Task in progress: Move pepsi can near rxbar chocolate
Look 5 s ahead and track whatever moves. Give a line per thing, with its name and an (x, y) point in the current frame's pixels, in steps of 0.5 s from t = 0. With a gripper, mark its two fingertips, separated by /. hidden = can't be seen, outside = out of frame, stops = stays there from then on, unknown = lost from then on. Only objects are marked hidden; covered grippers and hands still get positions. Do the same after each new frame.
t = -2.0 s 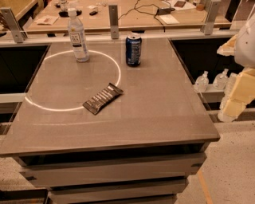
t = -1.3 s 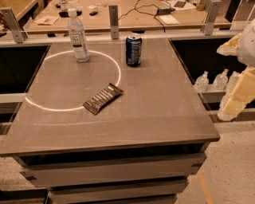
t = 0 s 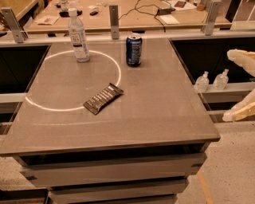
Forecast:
robot gripper: (225, 118)/(229, 54) (220, 113)/(227, 51) (207, 101)/(214, 48) (189, 86)/(198, 43) (178, 78)/(190, 38) (168, 73)/(184, 35) (164, 71)/(181, 37) (156, 69)/(174, 37) (148, 68)/(166, 38) (140, 67)/(158, 39) (133, 66)/(152, 40)

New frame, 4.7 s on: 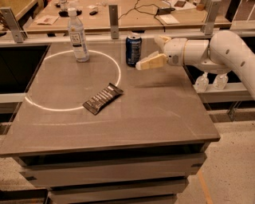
blue pepsi can: (133, 50) (133, 50) (133, 50) (130, 51) (130, 51) (131, 50) (133, 48) (132, 58) (133, 69) (133, 77) (132, 80)
robot gripper: (137, 67)/(156, 39) (130, 65)/(151, 40) (124, 64)/(145, 40) (122, 59)/(133, 43) (122, 56)/(130, 43) (124, 54)/(132, 42) (126, 53)/(133, 41) (127, 64)/(134, 49) (129, 75)/(135, 59) (129, 83)/(134, 66) (129, 86)/(134, 70)

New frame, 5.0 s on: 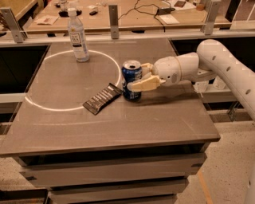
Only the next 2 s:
robot gripper: (129, 86)/(134, 70) (128, 87)/(134, 71) (133, 89)/(132, 67) (140, 93)/(131, 62) (147, 96)/(129, 57)

